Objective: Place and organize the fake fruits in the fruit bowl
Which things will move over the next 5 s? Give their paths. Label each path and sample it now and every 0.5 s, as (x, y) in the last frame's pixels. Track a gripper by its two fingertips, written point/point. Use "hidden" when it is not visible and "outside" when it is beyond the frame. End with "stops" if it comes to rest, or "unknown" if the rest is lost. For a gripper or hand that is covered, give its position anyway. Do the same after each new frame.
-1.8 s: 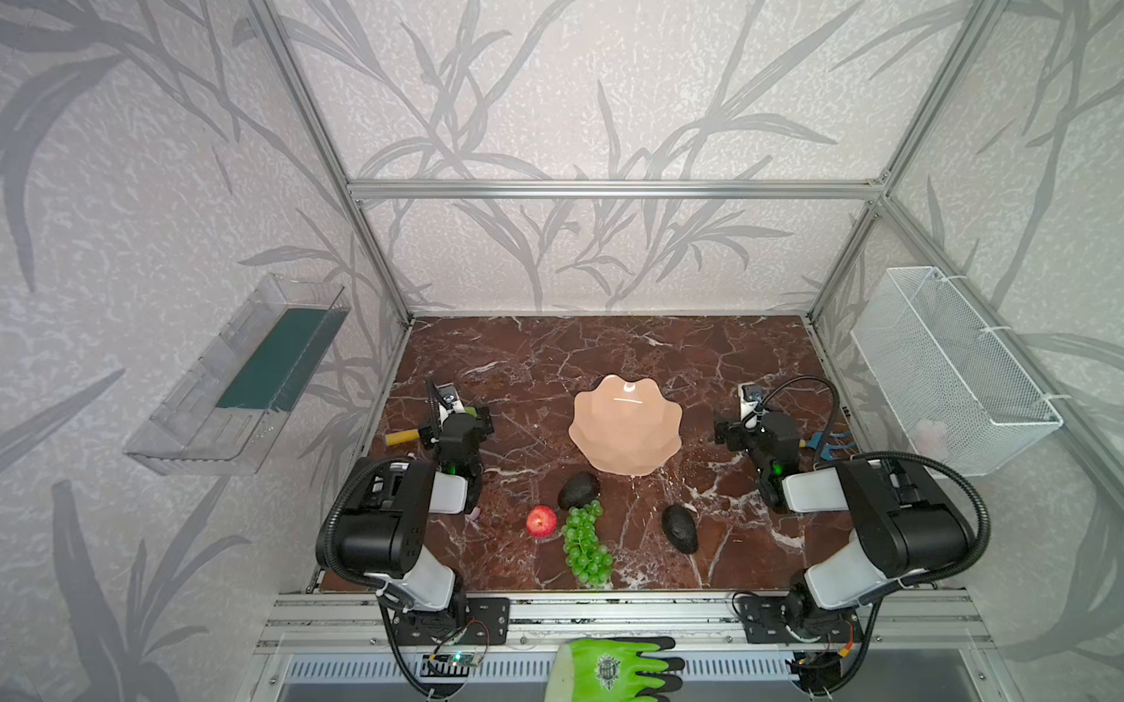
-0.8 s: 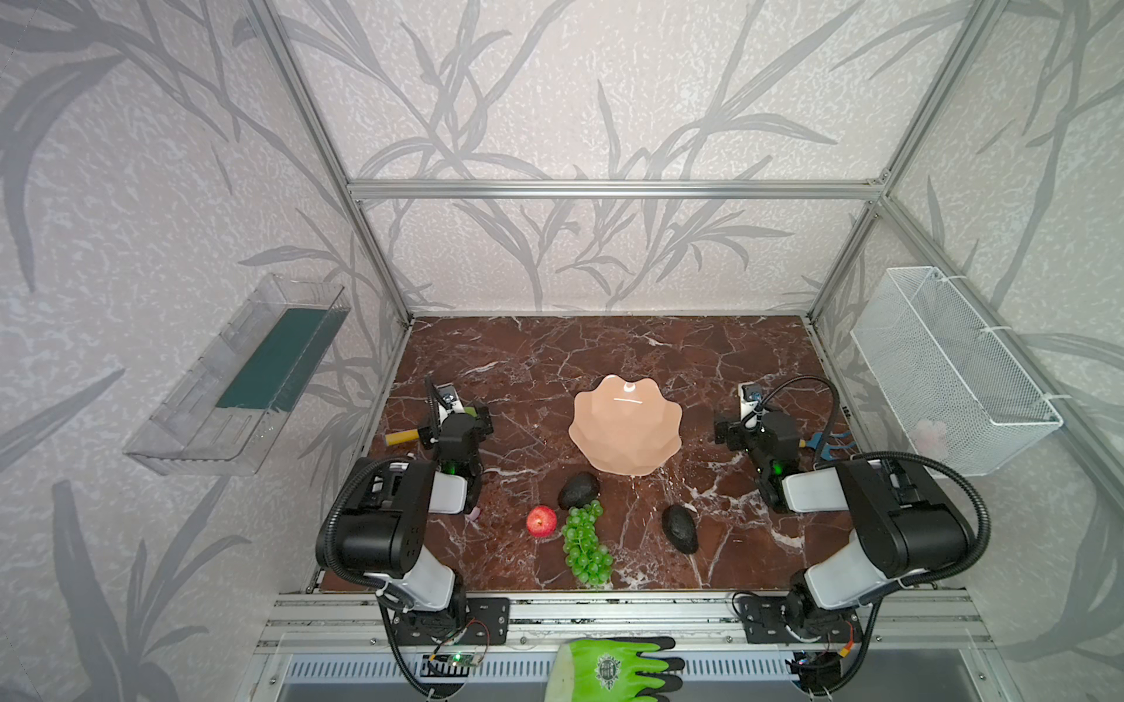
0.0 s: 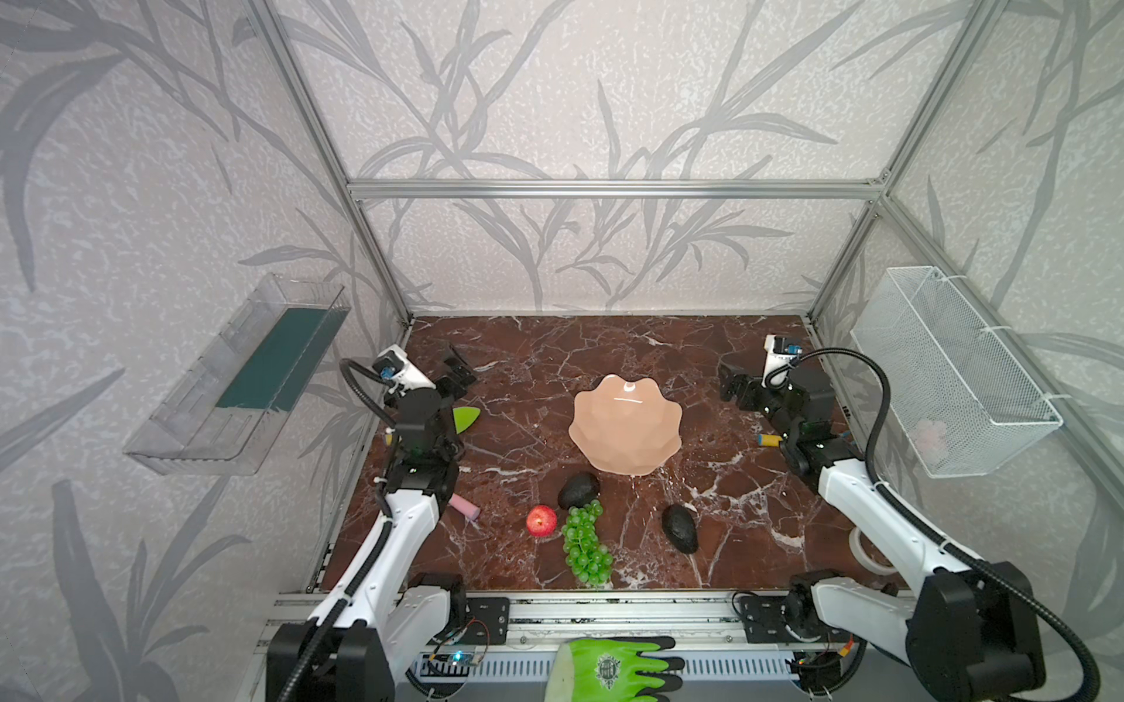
dark avocado: (680, 528) (680, 528) (680, 528) (680, 524) (670, 486) (641, 428) (623, 422) stops
robot's left gripper: (407, 370)/(450, 345) (434, 386)/(471, 362) (439, 394)/(476, 370) (439, 394)/(476, 370) (438, 395)/(475, 371) (439, 404)/(475, 379) (446, 416)/(482, 391) (447, 429)/(483, 404) (474, 458)/(510, 441) (506, 497)/(546, 490) (520, 516)/(560, 515)
robot's right gripper: (717, 366)/(759, 367) (673, 465)/(710, 454) (664, 524)/(702, 509) (666, 530)/(692, 521) (658, 483)/(684, 473) (624, 419)/(648, 409) (608, 426)/(629, 416) (604, 429)/(633, 416) (621, 407)/(663, 393) (639, 423)/(680, 412) (640, 424)/(681, 414)

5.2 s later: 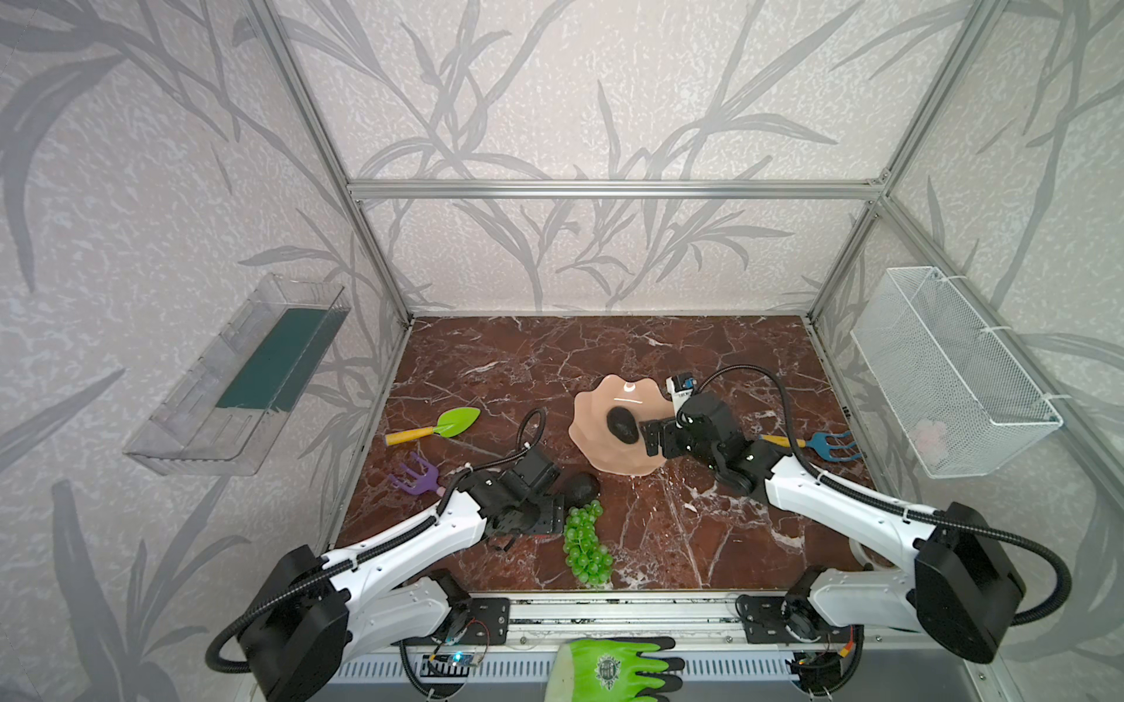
robot's left gripper: (520, 520)/(560, 519) (524, 521)/(553, 520) (520, 518)/(546, 518) (561, 445)/(586, 450) (599, 426)/(621, 434) (601, 434)/(622, 442) (597, 435)/(628, 446) (572, 402)/(612, 413) (536, 473)/(577, 485) (560, 478)/(596, 491) (564, 483)/(591, 493)
robot's right gripper: (640, 424)/(681, 414) (642, 426)/(683, 417) (642, 427)/(683, 418) (657, 424)/(700, 417) (672, 429)/(715, 425) (676, 431)/(718, 427) stops

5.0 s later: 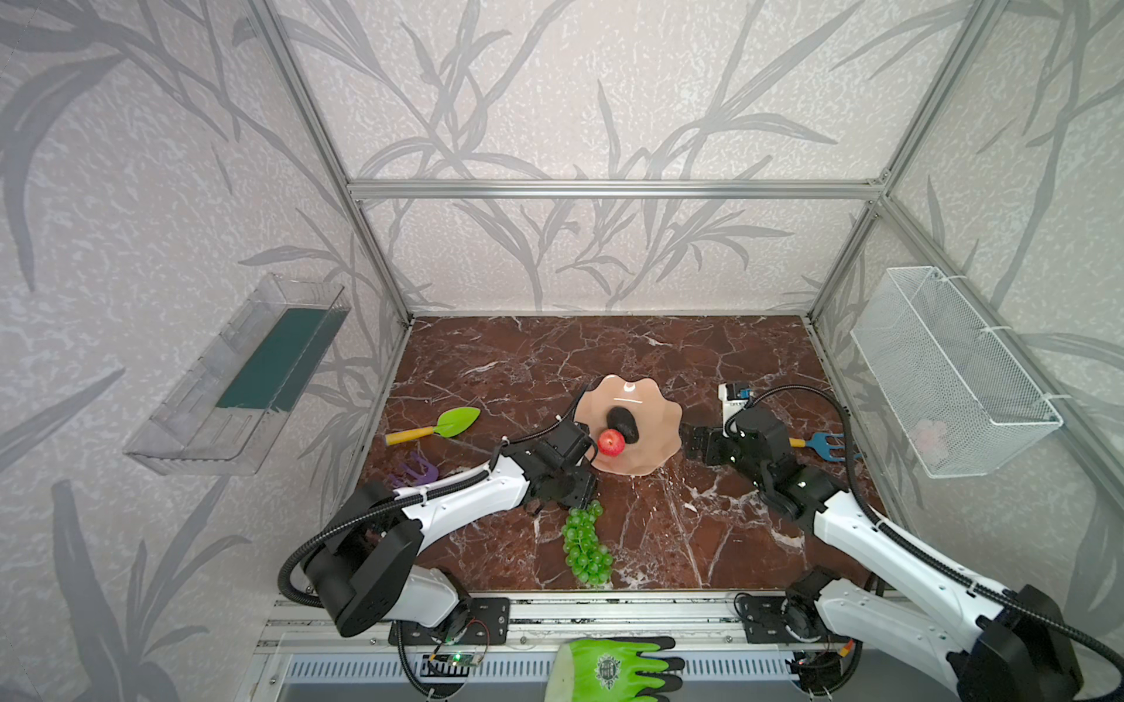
dark avocado: (578, 491) (578, 491) (578, 491) (578, 490) (568, 476) (611, 438) (637, 433) (640, 441) stops
robot's left gripper: (564, 483)/(590, 493) (560, 486)/(580, 494) (551, 478)/(587, 490) (565, 483)/(594, 493) (558, 470)/(581, 478) (604, 423)/(626, 434) (631, 430)/(651, 442) (631, 436)/(653, 450) (625, 425)/(655, 442) (507, 388)/(555, 387) (461, 403)/(511, 393)
robot's right gripper: (681, 425)/(723, 422) (681, 426)/(723, 424) (679, 426)/(722, 424) (682, 428)/(724, 425) (680, 429)/(723, 427) (680, 429)/(721, 427) (690, 430)/(733, 430) (697, 432)/(740, 433) (692, 440)/(733, 437) (623, 498)/(659, 475) (574, 544)/(607, 512)

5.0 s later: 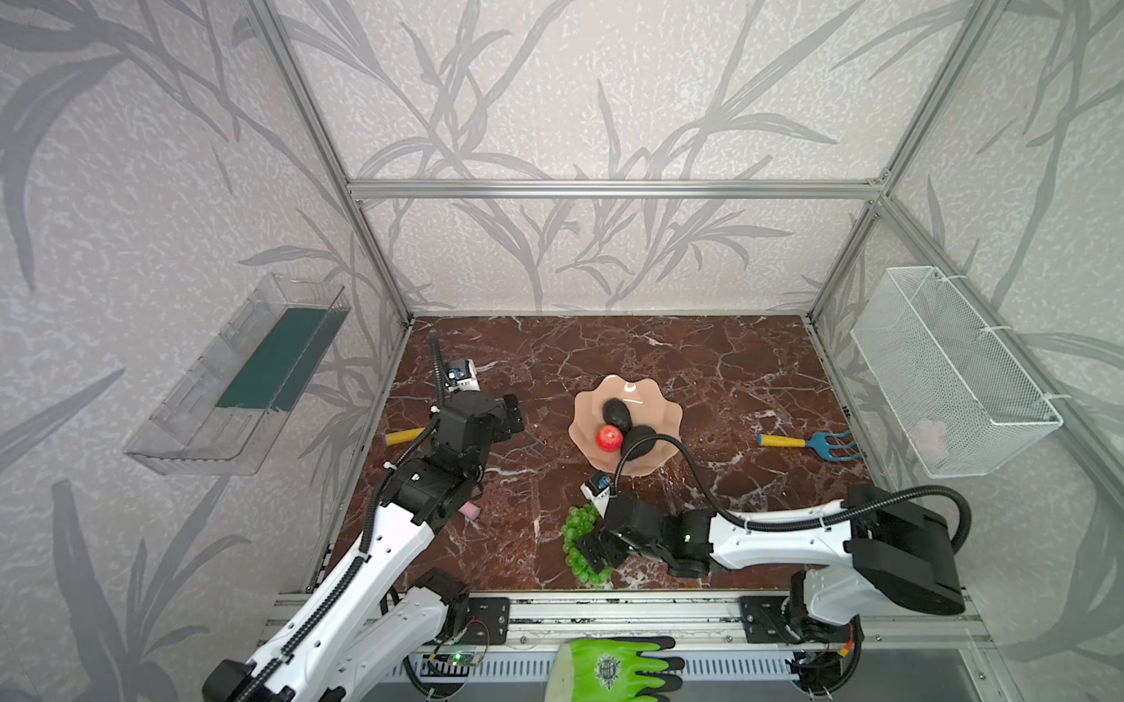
green grape bunch: (587, 544) (587, 545) (587, 547) (594, 544) (602, 502) (613, 448) (622, 430) stops
robot's left gripper: (461, 403)/(511, 393) (459, 405)/(509, 395) (459, 406)/(509, 395) (459, 406)/(509, 396) (457, 406)/(507, 395) (452, 408)/(502, 395) (445, 410)/(496, 396) (431, 428)/(480, 413) (412, 433)/(457, 417) (429, 416)/(472, 404) (429, 413)/(473, 402)
robot's right gripper: (574, 544)/(607, 512) (552, 550)/(585, 519) (558, 545)/(578, 527) (569, 538)/(581, 527) (583, 494)/(594, 485) (615, 414)/(627, 409) (610, 414)/(632, 407) (630, 401)/(667, 387) (725, 416)/(771, 415) (724, 415)/(768, 413) (718, 409)/(761, 404)

